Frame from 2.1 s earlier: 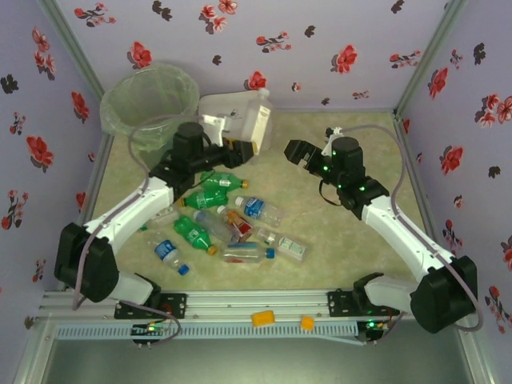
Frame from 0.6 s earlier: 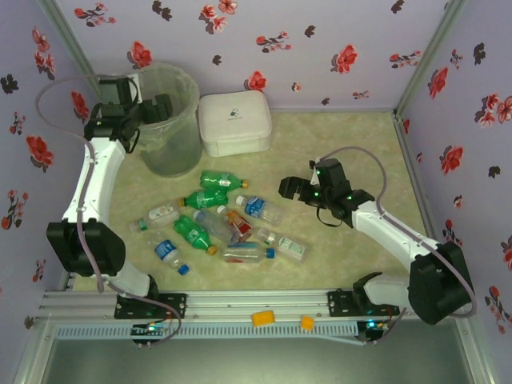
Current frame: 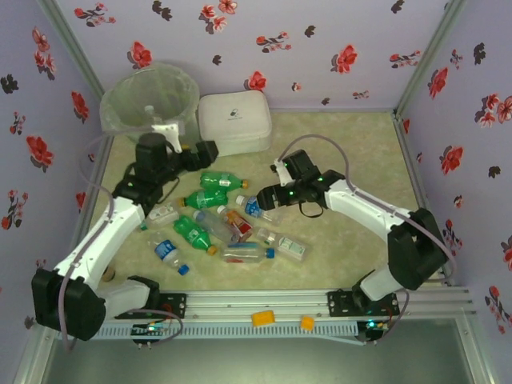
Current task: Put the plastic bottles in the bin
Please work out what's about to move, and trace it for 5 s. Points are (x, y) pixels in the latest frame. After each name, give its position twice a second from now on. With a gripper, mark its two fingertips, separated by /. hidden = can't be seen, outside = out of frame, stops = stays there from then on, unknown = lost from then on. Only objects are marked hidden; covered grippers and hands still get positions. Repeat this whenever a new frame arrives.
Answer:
blue-label bottle with white cap: (260, 210) (260, 210) (262, 208) (261, 207) (262, 192) (262, 171) (262, 161) (261, 157) (234, 126) (200, 106) (172, 105)
robot's left gripper: (189, 147)/(214, 143) (205, 175)/(225, 165) (207, 174)/(226, 163) (210, 172)/(230, 162) (218, 169)/(237, 159) (242, 165)/(259, 158) (256, 164)/(269, 160) (258, 162)/(268, 159) (235, 130)/(247, 128) (157, 83)/(174, 82) (143, 100)/(159, 98)
robot's right gripper: (261, 201)/(283, 195) (260, 219)/(278, 207) (264, 222)/(278, 210) (267, 222)/(278, 212) (262, 204)/(274, 194) (256, 188)/(269, 181) (252, 181)/(264, 176) (252, 180)/(265, 175) (253, 181)/(272, 172) (260, 185)/(282, 177) (265, 186)/(289, 179)

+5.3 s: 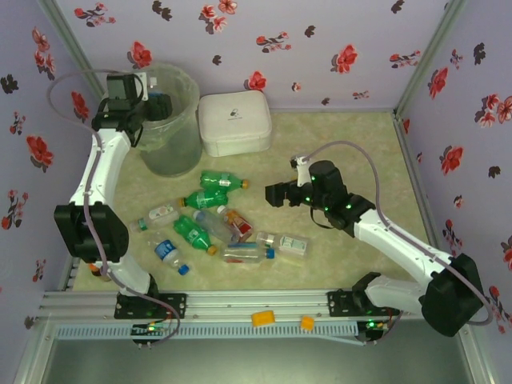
blue-label bottle with white cap: (158, 104) hidden (168, 126) stops
square clear bottle with white label: (284, 243) (284, 243) (284, 243) (284, 243) (284, 244) (287, 244) (290, 239) (290, 208) (291, 179) (287, 167) (286, 166)
robot's left gripper: (141, 104)/(164, 102) (143, 95)/(173, 90) (209, 144)/(232, 140) (216, 162)/(237, 154) (216, 161)/(237, 154) (216, 162)/(237, 154) (216, 163)/(237, 154) (219, 163)/(240, 156) (253, 172)/(271, 173) (277, 180)/(294, 184) (283, 182)/(293, 184)
robot's right gripper: (268, 188)/(292, 181) (266, 199)/(289, 191) (263, 229)/(286, 215) (275, 247)/(299, 230) (276, 246)/(298, 229) (273, 240)/(293, 226) (274, 235)/(288, 227) (277, 206)/(287, 204) (292, 156)/(299, 159) (288, 151)/(293, 155) (288, 152)/(294, 156)

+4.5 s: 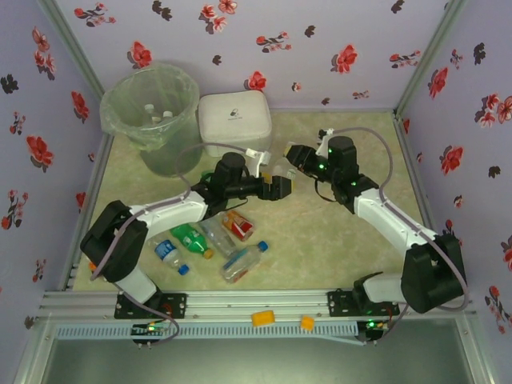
square clear bottle with white label: (286, 166) (286, 166) (265, 149) (194, 100) (161, 88) hidden hidden hidden hidden hidden hidden
robot's left gripper: (278, 181)/(295, 184) (283, 182)/(293, 184) (271, 171)/(282, 173) (192, 106)/(206, 105) (152, 95)/(167, 91) (150, 111)/(173, 104) (141, 107)/(171, 100) (157, 181)/(183, 170) (149, 237)/(173, 218) (155, 255)/(173, 239) (161, 251)/(173, 239)
robot's right gripper: (288, 152)/(293, 156) (288, 152)/(294, 157) (288, 147)/(305, 158) (292, 156)/(311, 168) (293, 159)/(311, 171) (294, 163)/(314, 175) (280, 175)/(301, 184) (262, 185)/(285, 189) stops

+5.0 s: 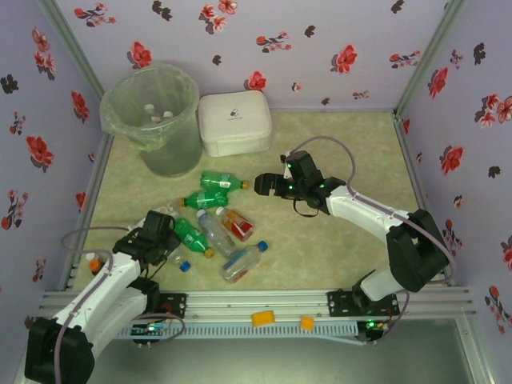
blue-label bottle with blue cap: (170, 249) (164, 233) (158, 177) (153, 121) (152, 87) (157, 109) hidden hidden hidden hidden hidden
bottle with red and gold label: (236, 223) (236, 223) (236, 223) (236, 223) (236, 223) (236, 223) (236, 223) (236, 223) (236, 223) (237, 222) (246, 186)
robot's left gripper: (161, 251)/(173, 239) (154, 233)/(165, 223) (147, 174)/(159, 166) (149, 98)/(164, 93) (138, 77)/(152, 73) (143, 90)/(169, 80) (132, 89)/(162, 77) (164, 159)/(188, 150) (169, 176)/(188, 162) (175, 175)/(193, 161) (202, 169)/(220, 158)
robot's right gripper: (259, 185)/(282, 188) (259, 185)/(282, 188) (258, 184)/(282, 188) (259, 188)/(282, 192) (260, 191)/(284, 195) (260, 196)/(284, 198) (249, 198)/(273, 195) (235, 226)/(256, 213) (238, 233)/(253, 219) (241, 231)/(252, 220) (246, 199)/(258, 193)

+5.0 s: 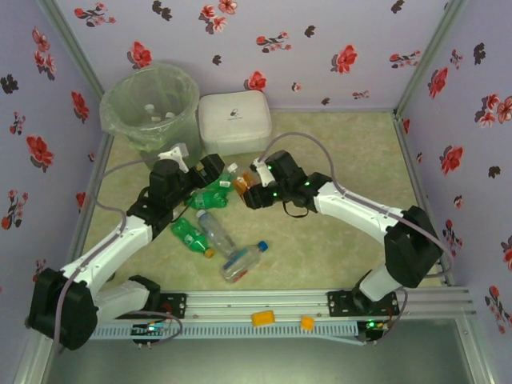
bottle with red and gold label: (246, 186) (240, 177) (240, 175) (235, 161) (205, 135) (174, 110) (162, 100) stops
robot's left gripper: (203, 169)/(221, 158) (226, 169)/(243, 161) (237, 163)/(245, 159) (232, 141)/(240, 137) (170, 76)/(180, 72) (141, 76)/(151, 70) (147, 91)/(168, 76) (148, 86)/(173, 76) (219, 158)/(244, 163) (245, 220)/(268, 235) (241, 242)/(260, 259)
robot's right gripper: (246, 198)/(258, 192) (240, 190)/(250, 186) (239, 190)/(250, 185) (238, 190)/(259, 181) (251, 191)/(275, 183) (258, 193)/(283, 186) (262, 194)/(287, 190) (262, 193)/(288, 190) (273, 182)/(300, 183) (287, 181)/(312, 186) (289, 183)/(314, 189)

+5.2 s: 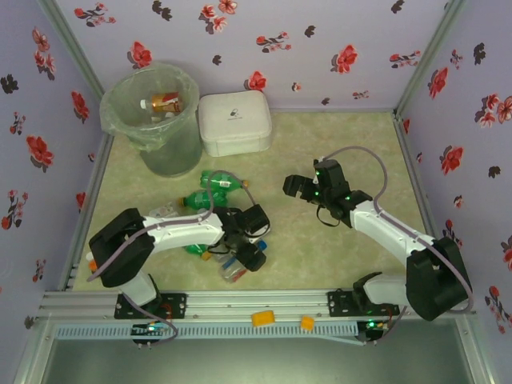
wide clear bottle with blue cap: (242, 262) (242, 259) (232, 218) (214, 154) (192, 99) (160, 87) (164, 93) (161, 103) (158, 112) stops
green bottle with yellow cap: (188, 240) (183, 245) stops
robot's left gripper: (239, 246)/(257, 263) (244, 249)/(254, 260) (251, 229)/(262, 240) (234, 156)/(249, 163) (179, 82)/(198, 86) (149, 72)/(166, 71) (151, 87)/(179, 80) (133, 91)/(165, 83) (157, 188)/(184, 177) (155, 240)/(181, 223) (164, 255)/(186, 236)
robot's right gripper: (289, 183)/(313, 190) (290, 185)/(314, 192) (291, 181)/(315, 189) (287, 178)/(307, 186) (276, 177)/(292, 185) (274, 180)/(291, 188) (275, 182)/(292, 191) (273, 185)/(291, 194) (268, 182)/(286, 191) (262, 186)/(280, 193) (262, 184)/(279, 192)

